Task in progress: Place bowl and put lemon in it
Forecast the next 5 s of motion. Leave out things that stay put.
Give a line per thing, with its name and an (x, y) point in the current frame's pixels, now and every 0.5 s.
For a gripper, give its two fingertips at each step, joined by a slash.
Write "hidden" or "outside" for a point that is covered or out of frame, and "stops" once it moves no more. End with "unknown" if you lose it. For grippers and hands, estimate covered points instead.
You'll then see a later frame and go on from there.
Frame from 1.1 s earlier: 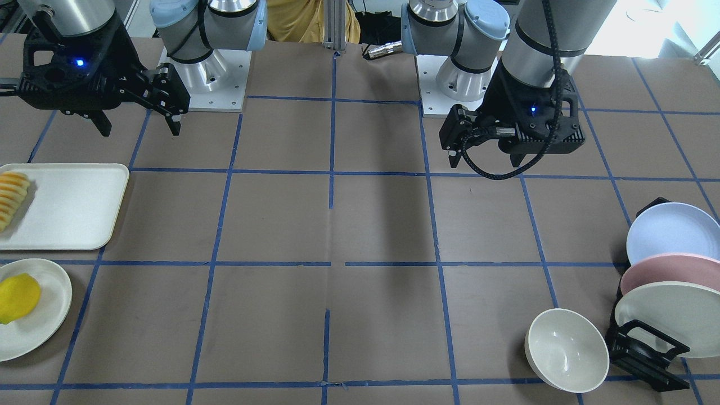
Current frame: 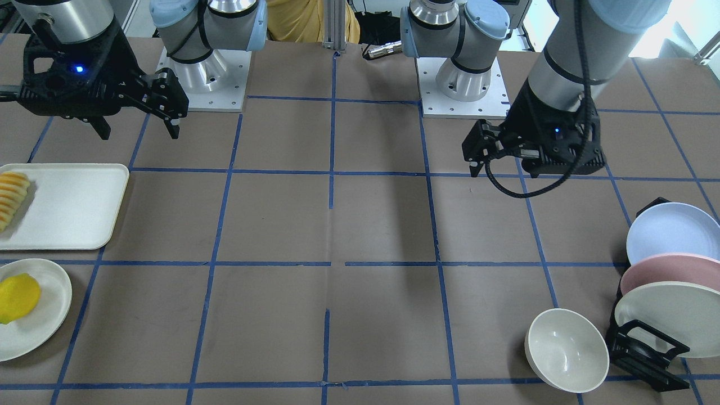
white bowl: (567, 350) (567, 350) (567, 350) (566, 350) (563, 351) (560, 352) (558, 341) (555, 330) (511, 315) (455, 300) (400, 285)
yellow lemon: (17, 298) (17, 298) (17, 298) (17, 298) (17, 298) (17, 298) (17, 298) (17, 298) (13, 291) (8, 283) (23, 274)
robot's left gripper: (529, 175)/(476, 174) (603, 246)/(555, 249) (615, 308)/(571, 308) (612, 331)/(569, 330) (600, 333)/(563, 333) (584, 337)/(574, 337) (584, 337)/(584, 337) (585, 329)/(585, 329) (579, 321)/(579, 321) (526, 308)/(526, 308) (417, 277)/(417, 277)
robot's right gripper: (175, 133)/(112, 133) (174, 135)/(111, 135) (176, 142)/(115, 142) (148, 172)/(87, 170) (43, 200)/outside (4, 245)/outside (6, 292)/outside (21, 303)/outside (35, 307)/outside (25, 304)/outside (27, 281)/outside

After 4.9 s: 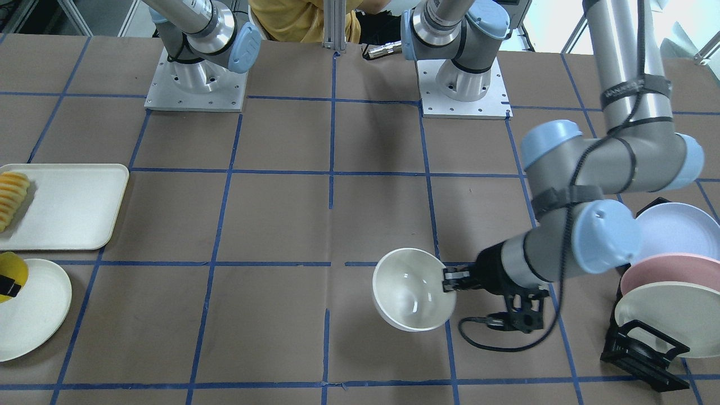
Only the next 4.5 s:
white bowl: (414, 289) (363, 273) (330, 263) stops
yellow lemon: (5, 277) (73, 268) (139, 261) (200, 258) (259, 260) (314, 268) (331, 273) (333, 278) stops
robot's left gripper: (447, 287)/(447, 287) (377, 264)/(377, 264) (365, 254)/(362, 255) (390, 252)/(360, 252) (467, 228)/(418, 224) (523, 174)/(469, 172) (527, 161)/(472, 159) (521, 155)/(466, 151) stops
robot's right gripper: (18, 288)/outside (88, 272)/(53, 269) (158, 266)/(122, 264) (223, 262)/(189, 259) (285, 266)/(252, 262) (335, 272)/(305, 269) (344, 269)/(316, 266) (345, 276)/(318, 273) (347, 280)/(316, 277) (336, 259)/(291, 253)

